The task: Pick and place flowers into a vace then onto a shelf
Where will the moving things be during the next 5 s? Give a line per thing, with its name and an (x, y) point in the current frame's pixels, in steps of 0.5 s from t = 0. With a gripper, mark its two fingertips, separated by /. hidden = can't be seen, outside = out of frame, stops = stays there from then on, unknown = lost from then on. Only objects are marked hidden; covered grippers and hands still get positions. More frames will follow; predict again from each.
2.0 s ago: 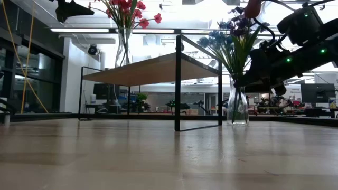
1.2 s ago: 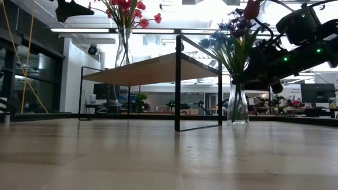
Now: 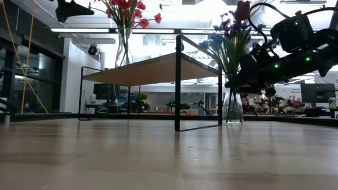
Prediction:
clear glass vase holding blue flowers: (232, 99) (232, 99) (232, 99) (232, 95) (226, 73) (215, 46) (203, 26) (199, 30) (195, 34) (189, 36) (181, 37)
robot's right gripper: (224, 86)/(231, 91) (224, 85)/(231, 90) (225, 86)/(230, 89) (225, 84)/(231, 87) (221, 62)/(226, 65) (214, 29)/(218, 33) (196, 13)/(199, 20) outside/(193, 7) (189, 10)/(192, 17) (190, 15)/(193, 23) (175, 21)/(178, 28)

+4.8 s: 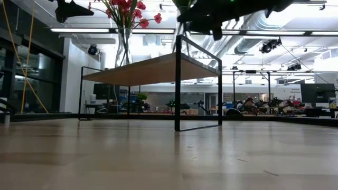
clear glass vase holding blue flowers: (182, 36) (178, 39) (178, 39) (177, 39) stops
robot's left gripper: (95, 11)/outside (95, 12)/outside (94, 14)/outside (94, 14)/outside (94, 14)/outside (94, 14)/outside (94, 13)/outside (93, 10)/outside (83, 15)/outside outside (69, 1)/outside
robot's right gripper: (180, 19)/(184, 27) (174, 26)/(178, 32) (174, 27)/(179, 34) (174, 27)/(178, 34) (174, 29)/(179, 38) (184, 26)/(188, 35) (197, 26)/(201, 34) (221, 16)/(222, 23) (253, 11)/(255, 19) (281, 2)/(280, 14) (281, 10)/(280, 22)

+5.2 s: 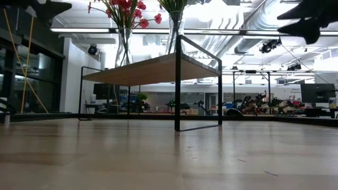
robot's left gripper: (72, 3)/outside (83, 15)/outside (90, 27)/(74, 5) (92, 44)/(77, 23) (89, 46)/(75, 26) (80, 37)/(51, 13) stops
robot's right gripper: (278, 17)/(277, 29) (265, 38)/(266, 48) (260, 46)/(262, 57) (260, 49)/(262, 59) (262, 58)/(264, 65) (267, 52)/(262, 62) stops

